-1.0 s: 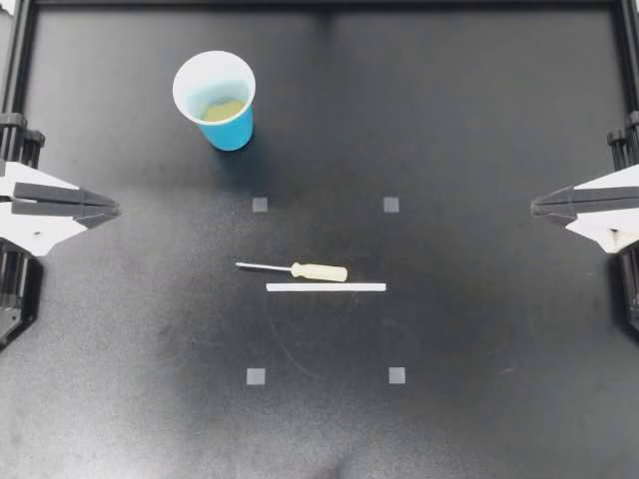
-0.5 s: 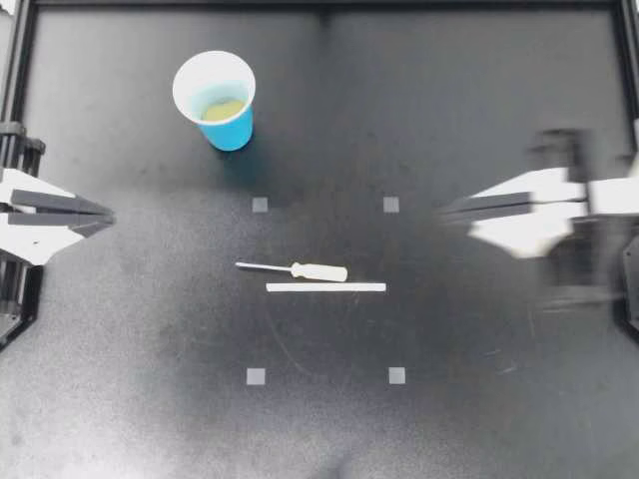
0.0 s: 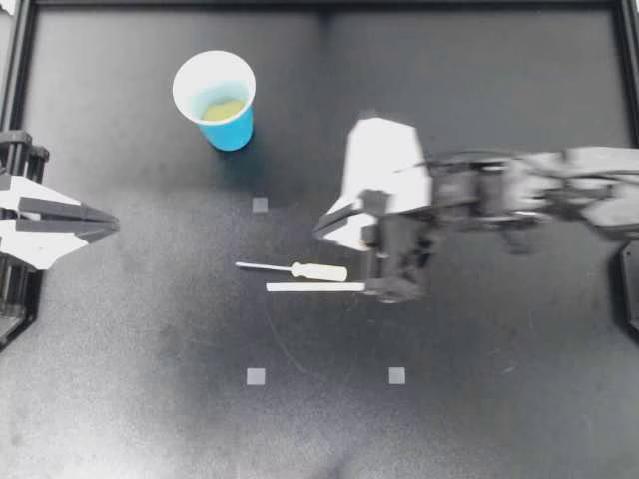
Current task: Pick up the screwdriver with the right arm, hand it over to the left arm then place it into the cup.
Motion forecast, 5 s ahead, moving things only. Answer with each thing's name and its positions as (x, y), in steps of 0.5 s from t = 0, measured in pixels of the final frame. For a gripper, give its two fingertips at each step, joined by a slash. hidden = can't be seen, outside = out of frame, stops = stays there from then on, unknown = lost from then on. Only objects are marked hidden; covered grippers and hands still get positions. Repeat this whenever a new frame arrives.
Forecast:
yellow-handled screwdriver: (298, 270) (298, 270) (298, 270) (298, 270) (297, 268) (291, 257) (267, 219) (235, 218) (227, 219) (226, 220) (221, 207)
robot's left gripper: (101, 219)/(100, 230) (104, 224)/(103, 235) (105, 226)/(104, 237) (105, 226)/(104, 237) (106, 225)/(104, 237) (132, 203)/(125, 270) (156, 180)/(154, 249) (187, 177)/(186, 246) (201, 195)/(201, 223) (200, 204)/(200, 209) (199, 208)/(199, 212)
robot's right gripper: (325, 234)/(325, 226) (304, 277)/(309, 226) (298, 286)/(304, 238) (303, 286)/(308, 247) (303, 272)/(304, 264) (307, 262)/(309, 254) (286, 228)/(287, 218) (248, 229)/(249, 219) (244, 229)/(245, 219) (243, 235)/(246, 213) (255, 253)/(263, 186)

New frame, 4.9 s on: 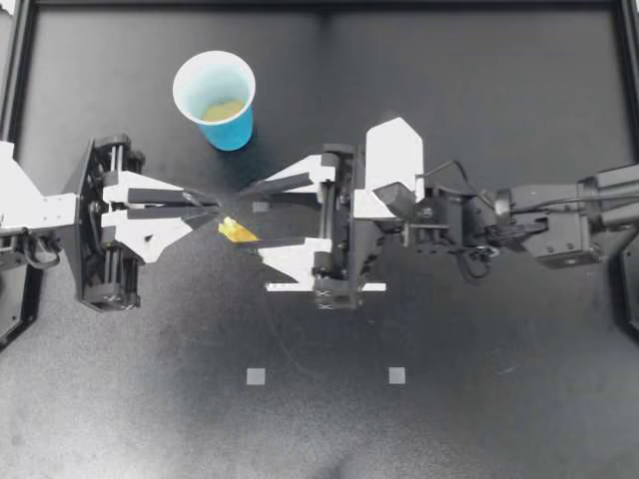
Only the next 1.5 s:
yellow-handled screwdriver: (225, 222) (206, 148) (186, 83) (204, 72)
robot's left gripper: (200, 206)/(200, 211) (184, 143)/(185, 147) (157, 57)/(160, 60) (191, 50)/(196, 57)
robot's right gripper: (244, 253)/(253, 187) (335, 242)/(338, 172) (367, 241)/(368, 170) (365, 243)/(366, 172)

